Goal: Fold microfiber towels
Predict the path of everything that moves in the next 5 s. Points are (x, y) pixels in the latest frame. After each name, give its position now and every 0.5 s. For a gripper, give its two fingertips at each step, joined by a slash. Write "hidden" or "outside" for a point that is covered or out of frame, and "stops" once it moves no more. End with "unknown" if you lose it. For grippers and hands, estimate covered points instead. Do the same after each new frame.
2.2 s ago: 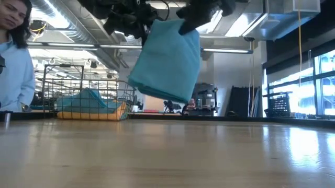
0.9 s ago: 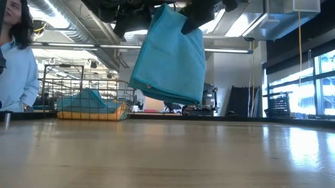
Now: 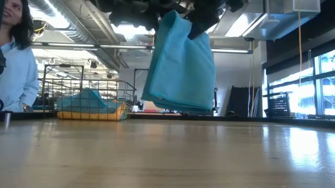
folded teal microfiber towel: (181, 66) (187, 72) (185, 68) (185, 69) (181, 71) (177, 70) (149, 72) (115, 76) (95, 93) (90, 94) (87, 92)
robot's left gripper: (186, 35)/(184, 15) (189, 44)/(190, 32) (181, 58)/(184, 51) (185, 48)/(186, 38) (185, 49)/(187, 42) (185, 42)/(185, 42) (145, 56)/(145, 56) (110, 72)/(110, 72) (89, 92)/(89, 92) (82, 92)/(82, 92) (82, 83)/(83, 83)
robot's right gripper: (188, 36)/(188, 36) (191, 42)/(191, 43) (188, 39)/(188, 39) (191, 41)/(190, 41) (191, 43)/(191, 43) (187, 44)/(186, 45) (193, 51)/(191, 51) (193, 49)/(193, 50) (195, 50)/(195, 51) (195, 50)/(195, 51) (196, 55)/(195, 57)

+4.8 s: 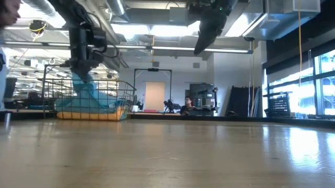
folded teal microfiber towel: (89, 92) (84, 91) (81, 91) (79, 93) (79, 98) stops
robot's left gripper: (83, 86)/(83, 86) (76, 83)/(79, 84) (73, 79)/(76, 81) (73, 75)/(75, 76) (88, 71)/(91, 71) (115, 54)/(118, 50) (116, 8)/(116, 8) (99, 15)/(99, 15) (95, 27)/(95, 27) (92, 38)/(92, 38) (91, 40)/(91, 40)
robot's right gripper: (195, 53)/(195, 54) (195, 52)/(194, 55) (195, 46)/(194, 50) (186, 46)/(186, 51) (183, 47)/(183, 53) (190, 30)/(191, 35) (230, 37)/(230, 38) (252, 38)/(252, 39) (265, 46)/(265, 48) (266, 49)/(266, 50) (258, 40)/(258, 40)

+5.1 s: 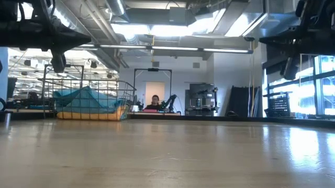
robot's left gripper: (91, 40)/(91, 40) (91, 47)/(91, 47) stops
robot's right gripper: (259, 40)/(258, 40) (263, 51)/(262, 51) stops

